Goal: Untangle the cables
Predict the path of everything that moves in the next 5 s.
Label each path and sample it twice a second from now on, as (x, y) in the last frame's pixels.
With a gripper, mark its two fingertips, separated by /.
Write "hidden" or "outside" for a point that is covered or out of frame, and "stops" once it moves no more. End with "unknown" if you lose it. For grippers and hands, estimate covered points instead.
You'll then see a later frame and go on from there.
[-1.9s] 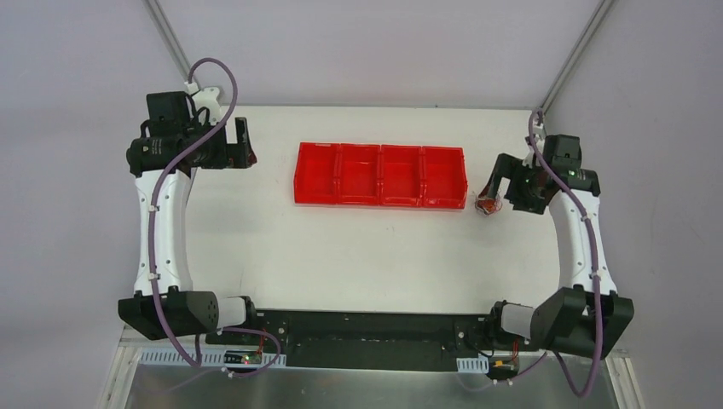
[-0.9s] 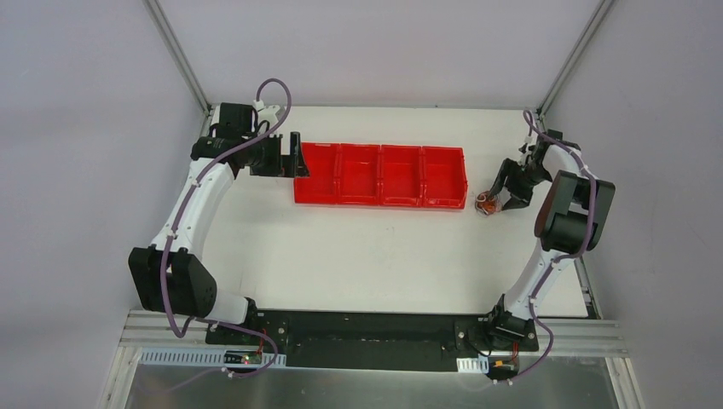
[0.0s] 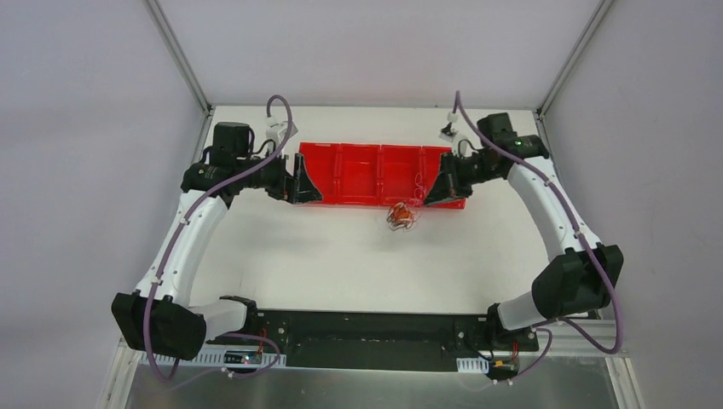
tangled bundle of thin cables: (401, 216) (407, 270) (401, 270) (386, 262) (366, 233) (364, 223) (359, 210) (357, 209) (351, 216) (365, 221) (366, 247)
thin orange cable: (401, 215) (407, 270) (401, 270) (386, 262) (366, 232) (364, 220) (360, 207) (358, 205) (354, 213) (365, 221) (366, 247)
robot's left gripper: (304, 188)/(323, 195) (337, 246)/(352, 248) (354, 244)/(369, 244) (327, 227)/(344, 238) (361, 229)/(371, 251) (364, 232)/(365, 234) (364, 212)/(365, 212) (363, 212)/(365, 211) (343, 225)/(344, 226) (335, 235)/(335, 235) (336, 243)/(336, 243)
robot's right gripper: (425, 203)/(425, 203) (422, 247)/(440, 245) (404, 265)/(420, 260) (392, 259)/(392, 259) (372, 234)/(373, 234) (377, 228)/(379, 228) (378, 214)/(392, 217) (377, 215)/(377, 215) (394, 212)/(394, 212) (420, 212)/(420, 212) (418, 239)/(418, 239)

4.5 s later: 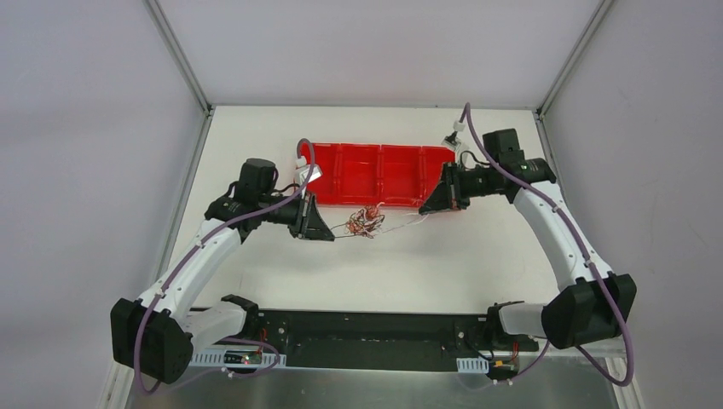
tangled bundle of thin cables: (365, 221) (366, 247) (366, 257) (368, 259) (363, 252) (353, 246) (342, 258) (339, 261) (336, 262) (337, 258) (342, 248)
thin orange cable: (365, 221) (366, 247) (366, 256) (368, 258) (365, 250) (357, 243) (342, 256) (339, 258) (336, 259) (344, 251) (370, 240)
robot's left gripper: (335, 235)/(335, 235) (336, 243)/(336, 243) (337, 250)/(347, 248) (352, 260)/(364, 256) (357, 250)/(357, 249) (329, 250)/(330, 250) (330, 258)/(331, 258) (327, 263)/(328, 263) (325, 264)/(326, 263) (324, 260)/(325, 260) (315, 252)/(316, 252)
robot's right gripper: (420, 211)/(420, 211) (418, 239)/(418, 239) (394, 251)/(411, 245) (371, 248)/(381, 248) (384, 249)/(384, 249) (431, 229)/(431, 229) (385, 239)/(404, 234) (347, 246)/(365, 239) (337, 251)/(351, 244) (346, 257)/(352, 252) (395, 242)/(395, 242)

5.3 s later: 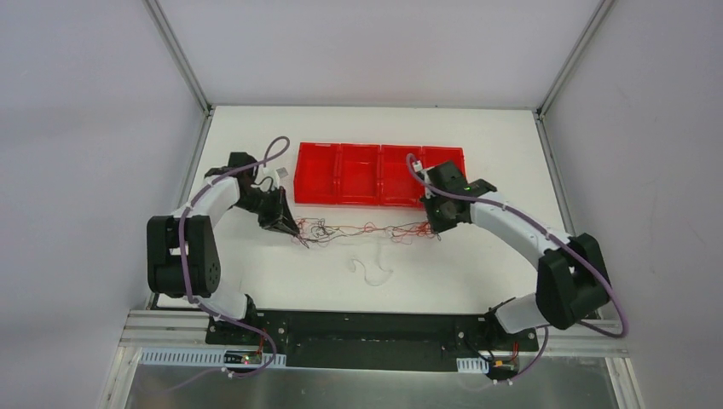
tangled bundle of thin cables: (352, 232) (345, 227) (343, 233) (338, 234) (334, 235) (332, 235) (336, 231) (336, 235) (337, 238) (322, 236) (323, 238)
thin orange cable: (411, 230) (449, 226) (455, 233) (430, 228) (399, 224) (395, 223) (422, 211) (403, 225) (387, 237) (341, 234) (346, 237)
robot's left gripper: (297, 231)/(298, 231) (256, 227)/(257, 226) (243, 234)/(244, 234) (260, 217)/(275, 219) (330, 199)/(343, 214) (384, 215)/(385, 217) (346, 213)/(347, 214) (380, 205)/(384, 228) (384, 230)/(384, 231) (329, 222)/(330, 223) (355, 223)/(355, 223)
robot's right gripper: (434, 230)/(434, 230) (475, 227)/(475, 227) (484, 235)/(484, 235) (440, 230)/(440, 230) (408, 216)/(408, 216) (401, 219)/(401, 219) (435, 203)/(435, 203) (401, 229)/(401, 229) (398, 228)/(398, 228) (444, 206)/(444, 206) (403, 222)/(417, 218)

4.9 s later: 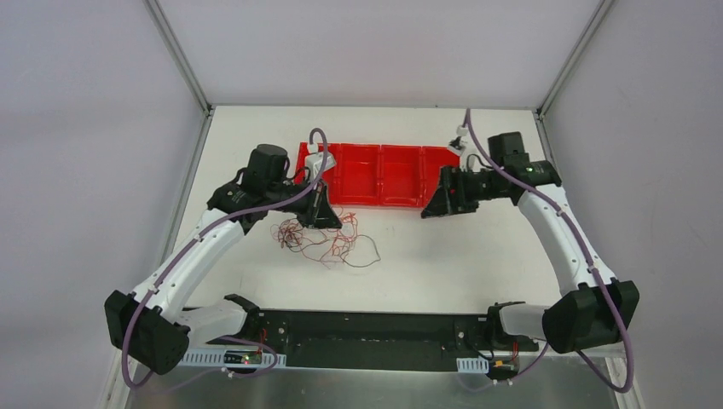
tangled bundle of thin cables: (322, 238) (325, 237) (324, 234) (317, 242) (323, 238) (323, 235) (325, 237) (326, 238) (327, 240) (329, 243) (335, 248)
thin orange cable: (340, 238) (362, 234) (357, 226) (334, 244) (353, 239) (357, 229) (366, 235) (369, 239) (369, 242) (368, 248) (371, 258)
robot's left gripper: (342, 223)/(343, 223) (372, 216)/(372, 216) (352, 206)/(353, 206) (323, 235)/(323, 236) (351, 217)/(352, 217) (355, 210)/(357, 210) (345, 210)/(352, 214) (352, 227)/(363, 237) (350, 235)/(358, 251) (356, 233)/(358, 262) (361, 247)/(361, 260)
robot's right gripper: (422, 215)/(437, 213) (378, 221)/(389, 220) (389, 212)/(389, 212) (431, 217)/(432, 217) (376, 230)/(390, 223) (370, 231)/(370, 231) (375, 239)/(375, 239) (376, 243)/(376, 243) (377, 245)/(377, 245) (378, 251)/(378, 251) (377, 255)/(377, 255)

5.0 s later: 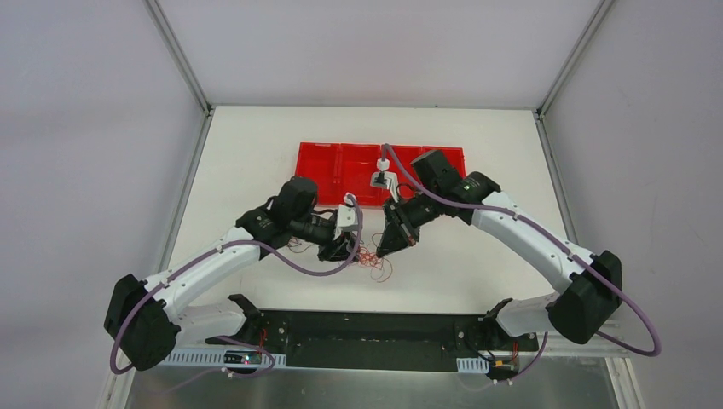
tangled bundle of thin cables: (336, 249) (329, 241) (328, 243) (328, 244) (322, 245) stops
thin orange cable: (372, 259) (377, 225) (395, 214) (424, 200) (496, 175) (487, 166) (469, 169) (458, 167) (475, 149) (463, 152) (445, 175)
robot's left gripper: (361, 250)/(361, 256) (337, 247)/(337, 248) (314, 251)/(315, 252) (293, 264)/(293, 265) (271, 269)/(271, 270) (274, 250)/(274, 250) (285, 237)/(285, 237) stops
robot's right gripper: (378, 254)/(378, 254) (421, 205)/(421, 205) (462, 182)/(462, 182) (487, 169)/(487, 169) (521, 142)/(521, 142) (511, 138)/(511, 138) (478, 131)/(478, 131) (463, 135)/(463, 135) (485, 114)/(485, 114) (480, 113)/(480, 113) (445, 150)/(445, 150)

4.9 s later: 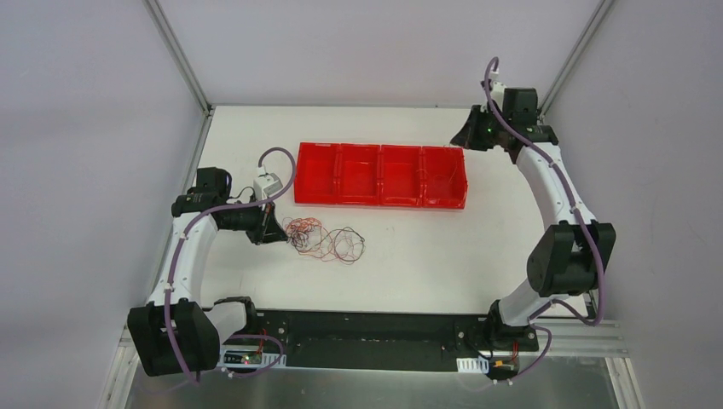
robot's left gripper: (288, 234)/(288, 235) (288, 234)/(288, 235) (301, 237)/(301, 238) (304, 237)/(304, 238) (303, 237)/(303, 238) (303, 239)/(303, 239) (302, 239)/(302, 239) (308, 230)/(308, 231) (324, 214)/(324, 215) (338, 208)/(339, 208) (341, 194)/(342, 195)
robot's right gripper: (453, 141)/(453, 141) (433, 168)/(437, 168) (431, 160)/(446, 160) (419, 168)/(431, 167) (422, 161)/(432, 158) (423, 165)/(428, 163) (427, 164)/(427, 164) (441, 169)/(451, 166) (392, 167)/(409, 152) (352, 214)/(358, 185) (345, 196)/(345, 196)

